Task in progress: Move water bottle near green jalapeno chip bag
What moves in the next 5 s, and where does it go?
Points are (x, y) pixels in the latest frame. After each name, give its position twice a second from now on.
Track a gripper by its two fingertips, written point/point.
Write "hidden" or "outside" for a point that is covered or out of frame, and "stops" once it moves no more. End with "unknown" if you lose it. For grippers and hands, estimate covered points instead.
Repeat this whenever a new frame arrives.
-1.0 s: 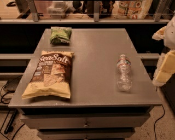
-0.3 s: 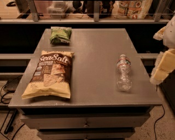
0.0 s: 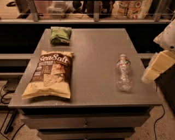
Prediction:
clear plastic water bottle: (124, 73) (124, 73) (124, 73) (124, 73) (124, 73) (124, 73) (123, 73) (123, 73) (125, 68) (121, 63) (118, 58)
robot gripper with yellow fingers: (146, 80)/(155, 40) (135, 76)/(155, 45) (127, 73)/(152, 47) (120, 69)/(147, 48) (114, 66)/(142, 49) (110, 68)/(137, 53) (106, 70)/(132, 57) (112, 71)/(126, 63) (116, 67)/(126, 61) (113, 63)/(123, 56) (109, 58)/(119, 52)

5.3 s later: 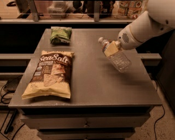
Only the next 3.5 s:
clear plastic water bottle: (115, 55) (100, 49) (91, 44) (86, 41) (83, 40) (81, 40) (79, 39) (78, 39)
robot gripper with yellow fingers: (107, 55)/(117, 49) (93, 48)/(102, 43) (85, 43)/(94, 39) (81, 40)/(89, 36) (77, 40)/(86, 36) (73, 37)/(85, 34) (70, 34)/(84, 33) (67, 32)/(83, 32)

